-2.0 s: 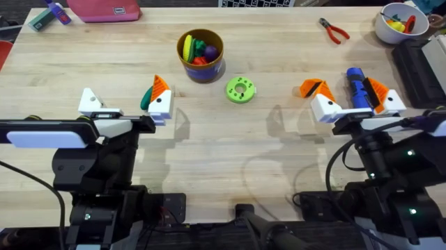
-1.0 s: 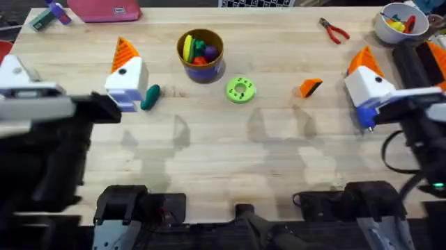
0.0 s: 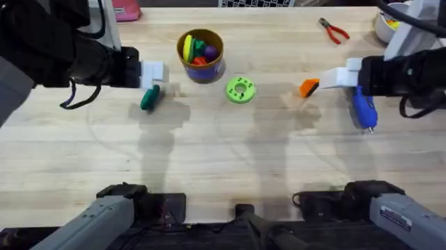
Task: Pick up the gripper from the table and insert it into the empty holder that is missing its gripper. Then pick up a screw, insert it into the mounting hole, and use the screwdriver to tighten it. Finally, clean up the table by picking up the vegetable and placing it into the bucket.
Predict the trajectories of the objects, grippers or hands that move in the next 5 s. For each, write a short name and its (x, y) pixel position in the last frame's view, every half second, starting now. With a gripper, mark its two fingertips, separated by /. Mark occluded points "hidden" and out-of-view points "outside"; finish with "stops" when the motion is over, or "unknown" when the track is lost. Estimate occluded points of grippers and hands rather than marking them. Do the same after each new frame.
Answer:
green toy cucumber: (150, 97) (150, 97) (150, 97) (143, 97) (125, 96) (111, 95) (114, 95) (114, 95) (114, 95) (113, 96) hidden
left gripper: (98, 72)/(162, 79) (105, 73)/(162, 93) (112, 77)/(163, 100) (117, 79)/(162, 101) (116, 77)/(151, 96) (110, 70)/(141, 86) (82, 39)/(130, 60) (74, 73)/(147, 79) (60, 74)/(139, 74) (54, 103)/(141, 100) (43, 94)/(129, 79)

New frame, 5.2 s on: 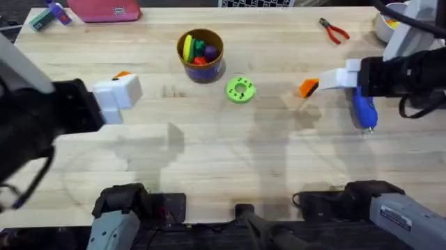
left gripper: (38, 90)/(125, 71) (76, 77)/(154, 67) (113, 75)/(183, 83) (143, 84)/(204, 109) (170, 96)/(220, 136) (182, 100)/(226, 148) stops
right gripper: (322, 84)/(378, 83) (322, 84)/(378, 83) (322, 84)/(378, 83) (322, 84)/(378, 83) (322, 84)/(378, 83) (322, 84)/(378, 83) (322, 84)/(378, 83) (322, 84)/(378, 83) (322, 84)/(378, 83) (319, 83)/(370, 80) (315, 83)/(361, 78)

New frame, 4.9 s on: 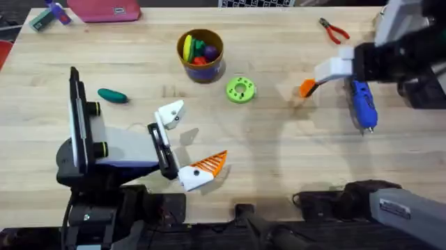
orange gripper finger part: (310, 87) (310, 87) (310, 87) (310, 87) (310, 87) (309, 87) (309, 85) (307, 81) (306, 77) (286, 76) (261, 76)
right gripper: (316, 82)/(364, 78) (308, 85)/(349, 81) (300, 89)/(334, 85) (297, 90)/(325, 87) (300, 89)/(324, 86) (304, 87)/(324, 86) (306, 85)/(321, 84) (306, 81)/(317, 81) (307, 77)/(312, 78) (289, 77)/(293, 80) (267, 77)/(270, 82)

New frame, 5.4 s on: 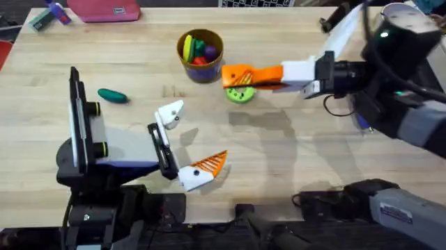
orange gripper finger part: (242, 76) (227, 102) (216, 118) (209, 120) (203, 121) (202, 119) (200, 117) (197, 118) (196, 117) (193, 114) (190, 113)
right gripper: (249, 78)/(252, 84) (236, 101)/(240, 107) (226, 116)/(229, 121) (219, 117)/(222, 123) (214, 117)/(217, 123) (212, 115)/(215, 121) (210, 114)/(214, 119) (208, 115)/(212, 120) (206, 113)/(209, 119) (203, 111)/(207, 117) (199, 110)/(203, 116)

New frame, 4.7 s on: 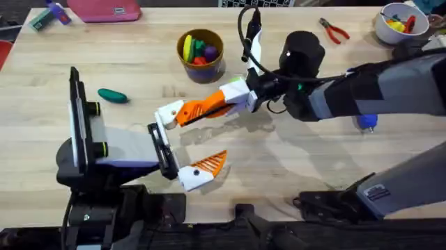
orange gripper finger part: (192, 112) (189, 113) (186, 113) stops
right gripper: (201, 110)/(206, 116) (197, 110)/(202, 116) (194, 110)/(198, 116) (190, 110)/(194, 116) (190, 110)/(194, 116) (190, 110)/(194, 116) (189, 109)/(193, 116) (188, 109)/(192, 116) (188, 109)/(193, 116) (184, 101)/(199, 113) (201, 85)/(219, 100)

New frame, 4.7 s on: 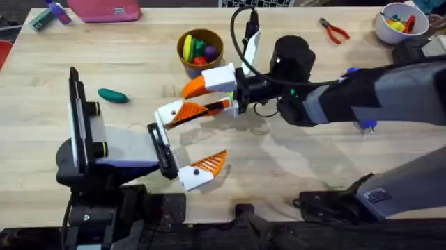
right gripper: (183, 97)/(202, 111) (213, 77)/(230, 92) (238, 78)/(271, 80) (235, 87)/(275, 78) (228, 95)/(270, 87) (226, 98)/(262, 92) (227, 99)/(256, 95) (228, 99)/(253, 96) (230, 99)/(251, 96) (234, 99)/(248, 97) (241, 98)/(245, 97)

